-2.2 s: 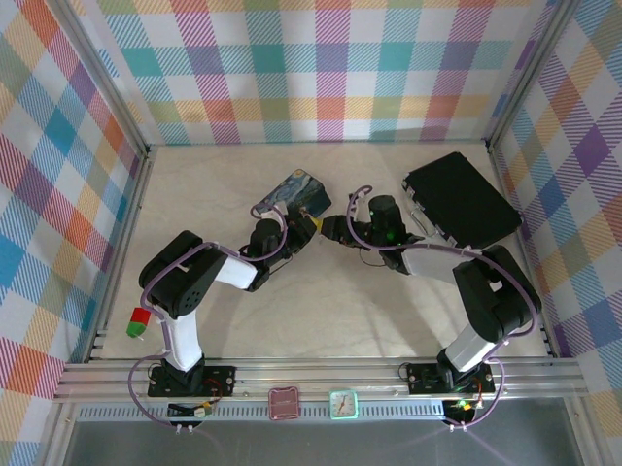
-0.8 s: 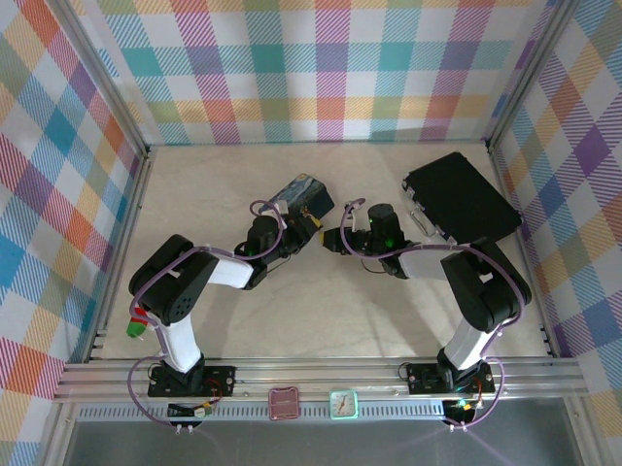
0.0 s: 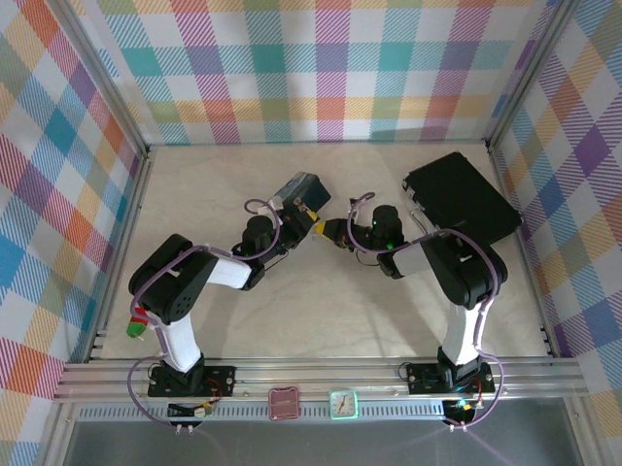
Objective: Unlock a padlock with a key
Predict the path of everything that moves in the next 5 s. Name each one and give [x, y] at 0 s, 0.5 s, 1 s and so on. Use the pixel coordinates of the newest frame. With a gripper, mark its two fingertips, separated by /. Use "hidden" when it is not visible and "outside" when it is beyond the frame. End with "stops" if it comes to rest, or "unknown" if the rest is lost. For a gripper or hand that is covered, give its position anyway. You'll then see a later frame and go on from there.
blue Starry Night tin box: [296, 200] [291, 192] [289, 195] [294, 201] [300, 207] [305, 213] [305, 213] [305, 214] [304, 212] stops
small black padlock: [304, 211] [302, 206] [300, 208] [307, 216] [314, 231] [316, 238] hidden hidden hidden hidden hidden
small silver keys on a ring: [315, 231] [313, 223] [311, 226] [318, 235] [322, 249] [320, 254] hidden hidden hidden hidden [311, 250]
robot's left gripper: [314, 213]/[315, 212] [309, 204]/[310, 203] [309, 208]/[310, 207] [316, 218]/[318, 218] [319, 236]/[321, 236] [310, 241]/[320, 238] [275, 223]/[287, 216] [247, 219]/[260, 209] [254, 221]/[266, 211] [259, 208]/[273, 200] [268, 203]/[280, 197]
robot's right gripper: [318, 225]/[318, 225] [315, 212]/[315, 212] [315, 216]/[315, 217] [320, 229]/[323, 233] [349, 225]/[362, 226] [353, 239]/[367, 238] [315, 251]/[333, 243] [308, 250]/[322, 242] [314, 245]/[320, 242] [312, 243]/[314, 241] [309, 241]/[310, 239]

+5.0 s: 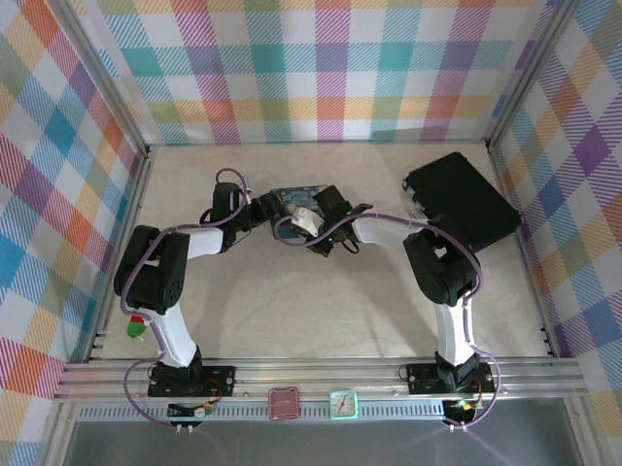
small black padlock: hidden hidden hidden hidden hidden hidden [301, 238] [300, 238] [292, 238] [284, 239] [292, 249]
small silver keys on a ring: [311, 250] [307, 250] [303, 249] [303, 249] [303, 249] hidden [306, 247] [305, 246] [299, 245] [293, 246] [301, 260]
robot's left gripper: [268, 203]/[280, 197] [267, 199]/[279, 191] [252, 211]/[258, 204] [286, 230]/[291, 222] [292, 224]/[293, 222] [293, 222]/[293, 222] [293, 222]/[293, 222] [292, 222]/[292, 222] [281, 222]/[281, 222] [270, 225]/[270, 224] [281, 224]/[281, 224]
robot's right gripper: [309, 242]/[310, 239] [303, 240]/[304, 237] [301, 238]/[302, 236] [300, 240]/[301, 238] [300, 240]/[301, 238] [299, 243]/[306, 234] [315, 203]/[336, 200] [322, 204]/[342, 206] [320, 206]/[339, 210] [325, 204]/[343, 210] [321, 196]/[353, 196]

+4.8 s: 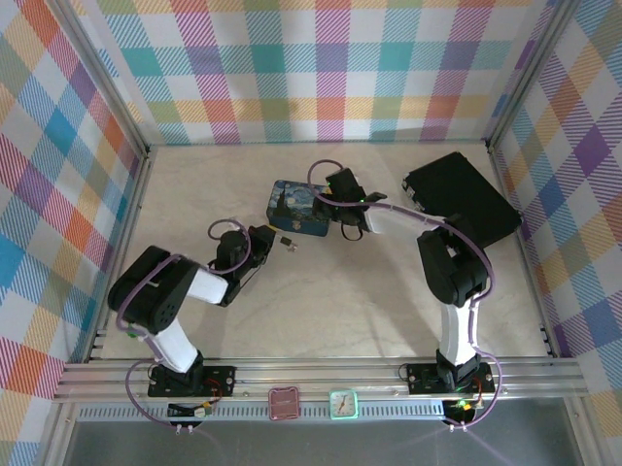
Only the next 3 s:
small black padlock: [284, 240] [305, 263] [309, 274] [312, 284] stops
small silver keys on a ring: [292, 248] [315, 278] [316, 290] [317, 302] stops
robot's left gripper: [271, 225]/[271, 225] [301, 242]/[302, 242] [310, 264]/[311, 264] [276, 230]/[301, 225] [195, 218]/[224, 210] [185, 230]/[213, 225] [187, 231]/[221, 226]
robot's right gripper: [322, 203]/[346, 207] [345, 196]/[379, 196] [382, 218]/[416, 220] [413, 223]/[448, 223] stops

